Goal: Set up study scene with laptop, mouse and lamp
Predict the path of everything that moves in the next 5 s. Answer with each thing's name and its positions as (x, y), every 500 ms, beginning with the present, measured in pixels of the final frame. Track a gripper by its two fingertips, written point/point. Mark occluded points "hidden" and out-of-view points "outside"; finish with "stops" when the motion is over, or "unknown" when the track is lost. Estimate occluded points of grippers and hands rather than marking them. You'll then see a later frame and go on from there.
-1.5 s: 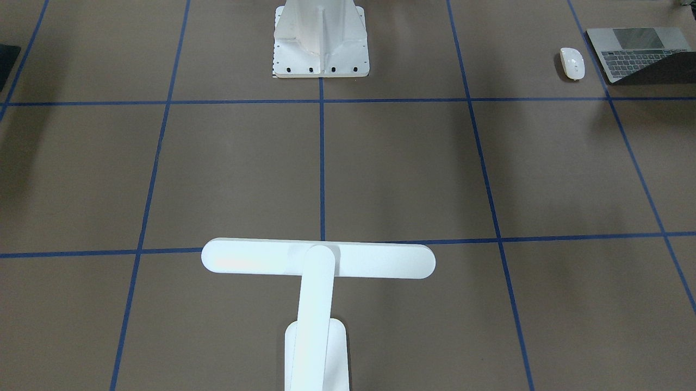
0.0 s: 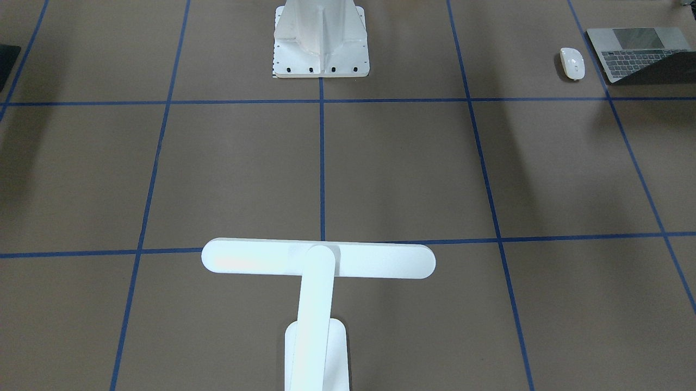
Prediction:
grey laptop: (648, 56) (648, 56) (648, 56) (650, 56) (654, 60) (663, 76) (672, 91) (667, 108) (649, 127) (631, 145) (549, 154)
robot's left gripper: outside outside outside outside outside outside outside outside outside outside (564, 138)/(564, 141)

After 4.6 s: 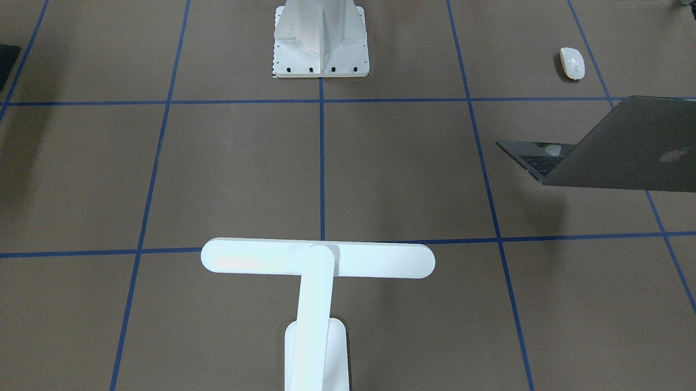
grey laptop: (629, 148) (538, 155) (459, 166) (418, 180) (401, 194) (393, 197) stops
robot's left gripper: (681, 128)/(682, 131) (547, 140)/(548, 142) (446, 151)/(446, 154) (411, 189)/(411, 191) (403, 217)/(403, 220) (401, 216)/(403, 228) (407, 194)/(413, 241) (463, 170)/(464, 214) (564, 153)/(555, 180) (649, 156)/(623, 167) outside/(695, 166)

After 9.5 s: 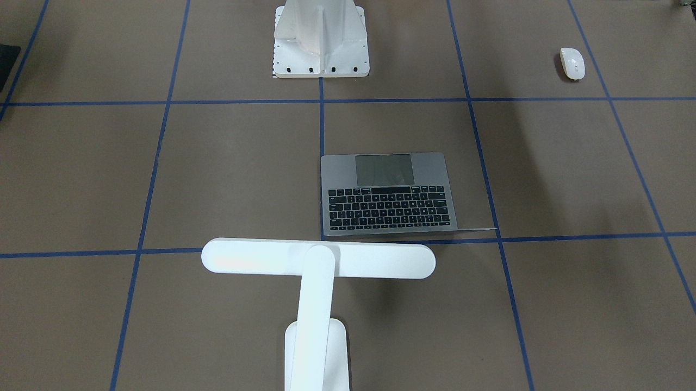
black mouse pad: (5, 63) (6, 62) (7, 60) (8, 60) (11, 71) (17, 95) (23, 118) (66, 135) (116, 151) (166, 167) (207, 159)
robot's right gripper: outside outside outside outside outside outside outside outside (26, 155)/(26, 155) (130, 143)/(130, 143) (214, 116)/(214, 116)

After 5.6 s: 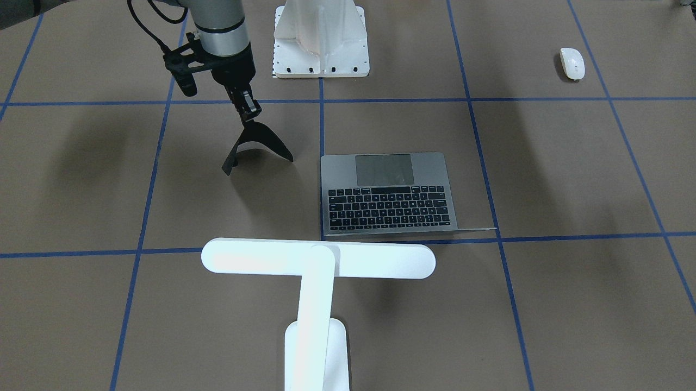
black mouse pad: (258, 144) (267, 180) (272, 203) stops
robot's left gripper: outside outside outside outside outside outside outside outside outside/(671, 93) (664, 89)/(632, 85) (649, 69)/(617, 66)
robot's right gripper: (256, 148)/(256, 148) (268, 198)/(268, 198) (275, 227)/(275, 227) (279, 231)/(278, 229) (288, 236)/(279, 217) (270, 232)/(247, 207) (219, 222)/(184, 205) (128, 209)/(85, 201) (36, 185)/outside outside outside

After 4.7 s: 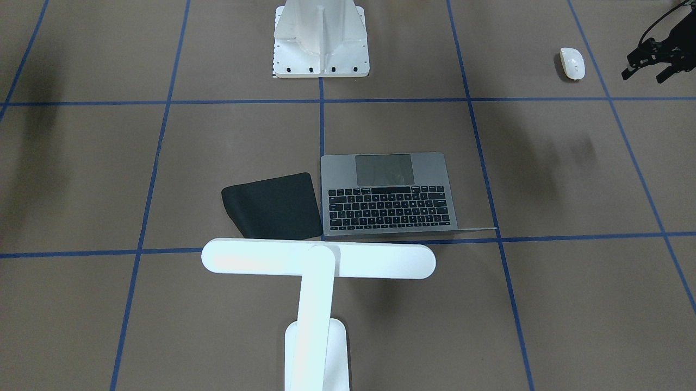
white computer mouse: (572, 63) (572, 63) (572, 63) (572, 63) (572, 63) (572, 63) (572, 63) (572, 63) (561, 60) (547, 56) (534, 52)
robot's left gripper: (657, 81)/(624, 77) (647, 64)/(615, 61) (633, 64)/(601, 62) (602, 67)/(571, 66) (596, 63)/(565, 62) (593, 64)/(563, 62) (589, 64)/(559, 61) (586, 62)/(559, 59) (579, 62)/(560, 60) (562, 51)/(544, 46) (539, 52)/(520, 48)

